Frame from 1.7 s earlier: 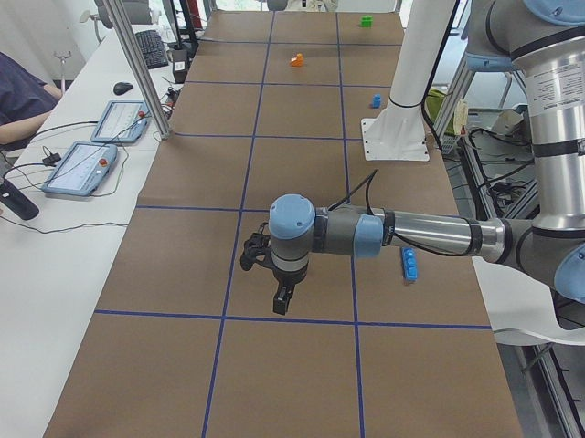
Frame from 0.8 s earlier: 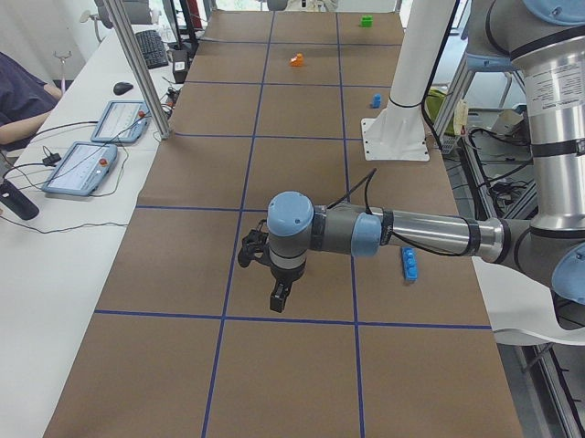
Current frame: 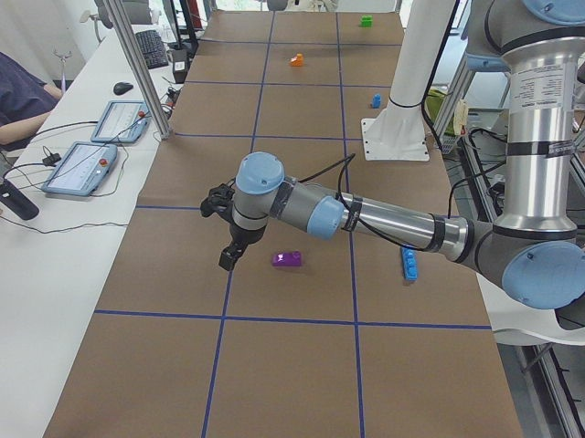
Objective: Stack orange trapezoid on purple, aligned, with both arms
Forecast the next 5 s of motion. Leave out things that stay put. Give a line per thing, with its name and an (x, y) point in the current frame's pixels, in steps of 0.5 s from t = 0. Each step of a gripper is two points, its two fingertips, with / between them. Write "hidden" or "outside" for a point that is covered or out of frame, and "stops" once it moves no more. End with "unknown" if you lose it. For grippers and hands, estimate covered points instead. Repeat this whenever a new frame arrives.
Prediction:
purple trapezoid block: (287, 259) (287, 259) (287, 259) (287, 259) (287, 259) (286, 258) (287, 229) (289, 188) (291, 147) (292, 139) (293, 132)
robot's left gripper: (231, 266)/(251, 242) (252, 263)/(265, 238) (271, 267)/(278, 243) (284, 267)/(287, 244) (289, 266)/(291, 249) (293, 264)/(295, 253) (292, 250)/(293, 242) (285, 195)/(287, 187) (298, 147)/(299, 141) (301, 134)/(301, 128) (299, 136)/(300, 130)

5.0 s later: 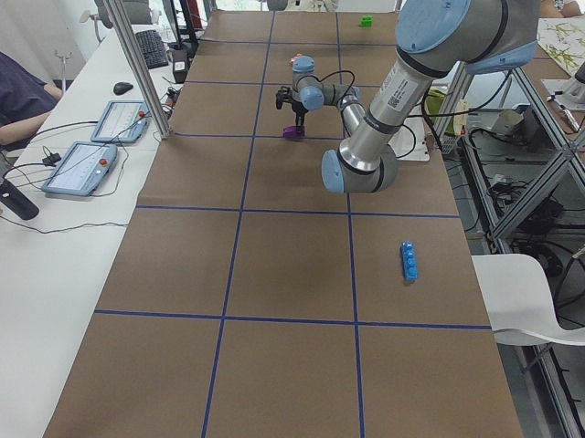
robot's left gripper: (299, 136)/(300, 130) (299, 137)/(300, 132) (300, 138)/(301, 133) (300, 138)/(301, 133) (299, 140)/(300, 129) (293, 135)/(298, 121) (279, 157)/(291, 143) (259, 198)/(275, 180) (256, 225)/(271, 204) stops
robot's right gripper: (296, 5)/outside (296, 5)/outside (296, 5)/outside (296, 5)/outside (296, 5)/outside (296, 5)/outside (294, 1)/outside (297, 11)/(295, 5) (297, 33)/(295, 26) (296, 51)/(295, 43) (296, 58)/(295, 50)

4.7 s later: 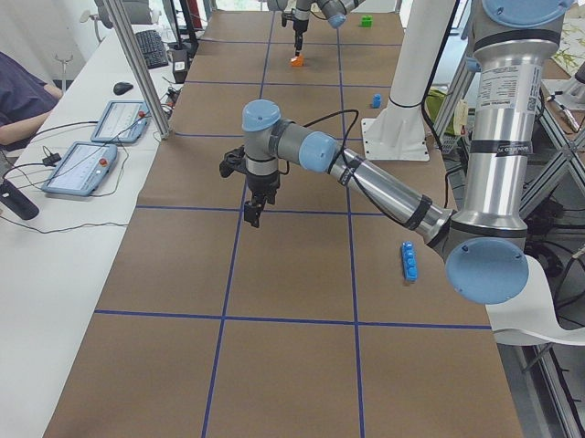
orange trapezoid block: (297, 60) (297, 60) (297, 60) (297, 61) (295, 64) (291, 74) (288, 85) (289, 101) (293, 121) (295, 124) (297, 126)
robot's left gripper: (256, 226)/(271, 205) (256, 227)/(271, 206) (256, 227)/(271, 206) (256, 228)/(271, 207) (256, 228)/(271, 207) (258, 231)/(273, 209) (258, 251)/(271, 226) (255, 263)/(267, 236) stops
robot's right gripper: (296, 55)/(295, 47) (297, 60)/(296, 52) (298, 62)/(297, 56) (298, 63)/(297, 58) (296, 64)/(295, 61) (287, 67)/(287, 64) (286, 80)/(286, 76) (289, 105)/(290, 101) (294, 121)/(295, 117) (298, 125)/(300, 121) (298, 126)/(300, 121)

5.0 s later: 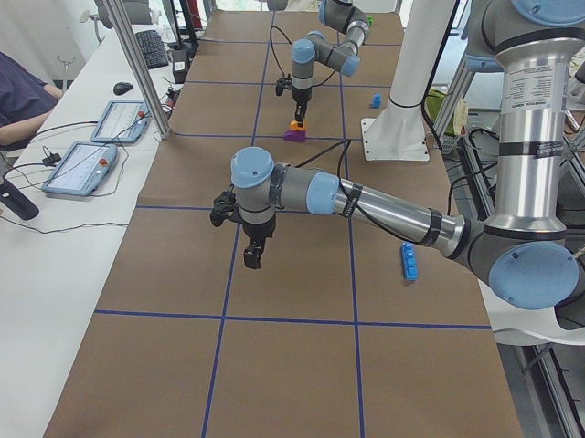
robot's left gripper: (257, 266)/(268, 238) (257, 266)/(269, 239) (257, 266)/(269, 239) (257, 266)/(269, 239) (257, 267)/(269, 239) (258, 268)/(269, 240) (258, 271)/(269, 243) (259, 286)/(268, 256) (265, 302)/(276, 272) (269, 309)/(280, 278) (274, 313)/(284, 282)
robot's right gripper: (298, 126)/(300, 121) (299, 127)/(300, 122) (299, 129)/(301, 124) (300, 129)/(301, 125) (300, 130)/(301, 125) (299, 131)/(301, 121) (289, 119)/(292, 107) (271, 74)/(272, 64) (268, 37)/(265, 27) (284, 14)/(281, 5) (300, 7)/outside

